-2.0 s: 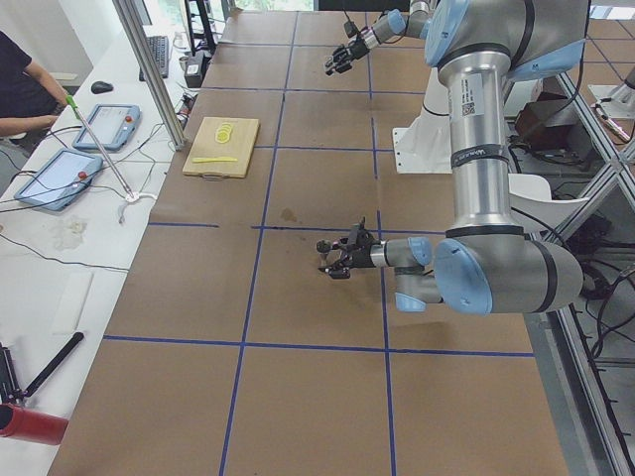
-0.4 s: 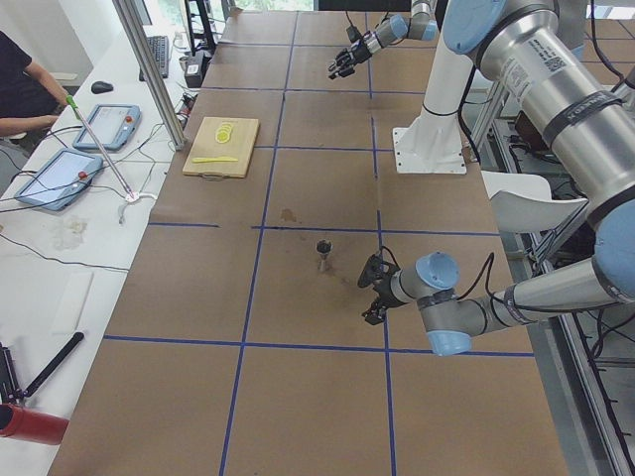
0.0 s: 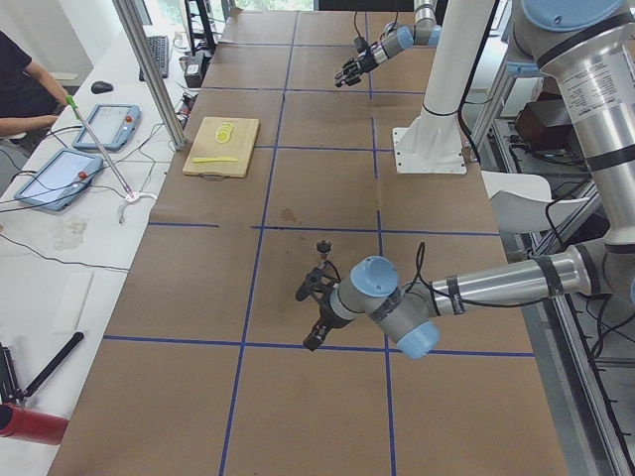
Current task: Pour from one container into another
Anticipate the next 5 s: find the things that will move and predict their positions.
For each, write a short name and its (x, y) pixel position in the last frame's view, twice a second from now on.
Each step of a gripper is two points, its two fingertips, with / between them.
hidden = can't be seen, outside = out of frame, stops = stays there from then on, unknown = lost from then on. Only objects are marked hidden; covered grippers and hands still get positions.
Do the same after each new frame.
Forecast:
robot's left gripper: (307, 343)/(324, 316) (256, 335)/(274, 305) (248, 333)/(267, 300) (250, 332)/(268, 299) (251, 331)/(269, 298) (254, 329)/(271, 296) stops

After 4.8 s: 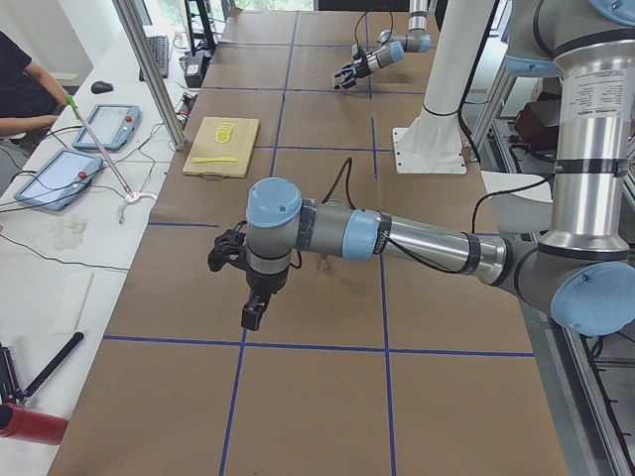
robot's left gripper: (254, 327)/(272, 294) (255, 327)/(272, 295) (260, 332)/(277, 299) (271, 342)/(287, 308) (279, 342)/(293, 308) (294, 324)/(304, 290) (300, 326)/(309, 293) (289, 326)/(299, 294) (275, 329)/(287, 297) (294, 339)/(305, 303) (297, 337)/(306, 300)
robot's right gripper: (334, 88)/(334, 79) (338, 85)/(338, 75) (351, 79)/(350, 70) (355, 73)/(353, 63) (349, 54)/(346, 45) (343, 37)/(340, 30) (335, 21)/(330, 13) (330, 5)/outside (330, 4)/outside (328, 4)/outside (323, 4)/outside

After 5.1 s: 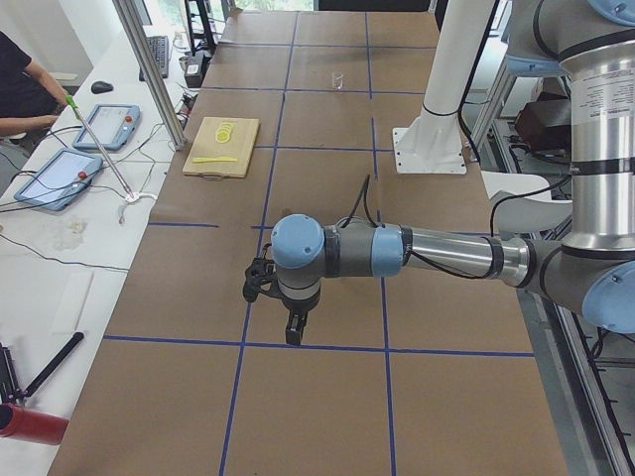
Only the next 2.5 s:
robot's left gripper: (298, 337)/(307, 301) (297, 339)/(306, 302) (295, 340)/(304, 303) (295, 354)/(305, 318) stops

